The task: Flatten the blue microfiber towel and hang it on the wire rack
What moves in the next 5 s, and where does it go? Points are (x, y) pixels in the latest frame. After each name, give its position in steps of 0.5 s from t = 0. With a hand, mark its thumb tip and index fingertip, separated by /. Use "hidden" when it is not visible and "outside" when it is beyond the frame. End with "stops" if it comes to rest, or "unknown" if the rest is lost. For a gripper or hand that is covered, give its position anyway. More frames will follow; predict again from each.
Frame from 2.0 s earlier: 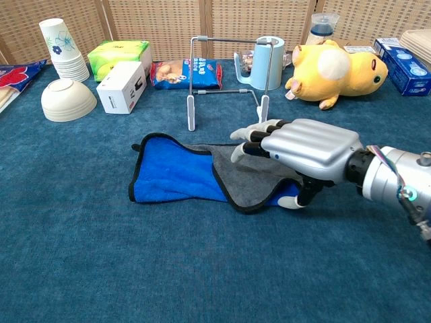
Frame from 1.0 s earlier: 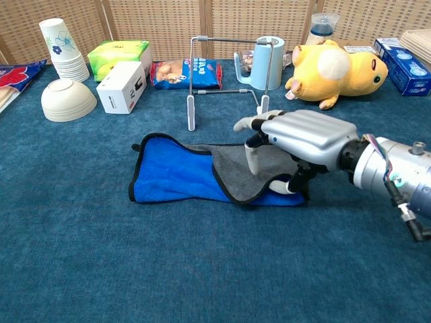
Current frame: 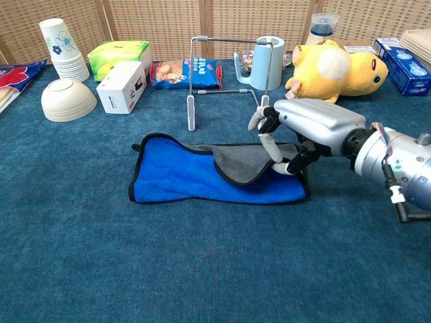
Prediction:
right robot hand: (274, 167)/(279, 161) (281, 148)/(287, 143) (285, 144)/(290, 140) (290, 149)/(295, 145) (294, 159)/(294, 145) (284, 139)/(267, 88) (297, 131)/(281, 79) (298, 159)/(271, 103) (287, 174)/(257, 121) (283, 170)/(251, 117) (278, 152)/(256, 101)

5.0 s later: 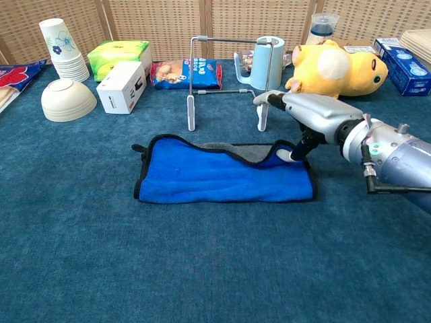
left robot hand: outside outside outside (0, 158)/(15, 81) (17, 167)/(66, 97) (62, 172)/(115, 114) (99, 176)/(150, 125) (122, 176)/(170, 128) (134, 177)/(180, 131) (143, 177)/(187, 132) (151, 175)/(194, 136)
right robot hand: (277, 153)/(255, 102) (288, 135)/(275, 86) (296, 121)/(286, 67) (342, 98)/(330, 35) (391, 90)/(377, 19) (427, 89)/(413, 12) outside outside outside outside outside

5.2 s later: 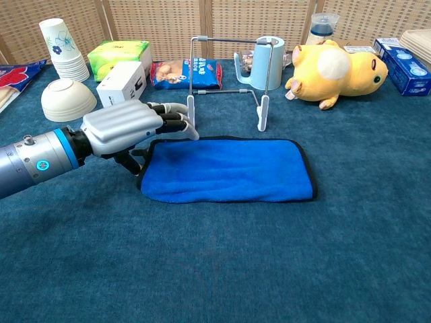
blue and grey microfiber towel: (226, 170) (227, 169) (226, 165) (207, 133) (185, 76) (213, 48) (218, 39) (226, 32) (223, 27) (208, 30) (211, 35)
left robot hand: (155, 174)/(197, 139) (161, 166)/(183, 145) (165, 150)/(169, 138) (161, 89)/(166, 76) (156, 17)/(162, 3) outside outside outside outside outside outside

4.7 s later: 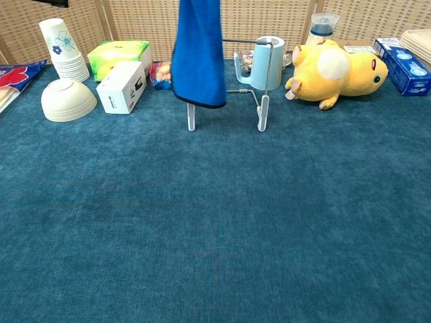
blue and grey microfiber towel: (199, 32) (219, 37) (226, 35) (221, 42) (220, 52) (222, 54) (220, 63) (219, 73) stops
left robot hand: outside outside outside outside (237, 1)/(244, 0) (245, 5)/(254, 0) (242, 16)/(252, 5) outside outside (125, 19)/(165, 0) outside

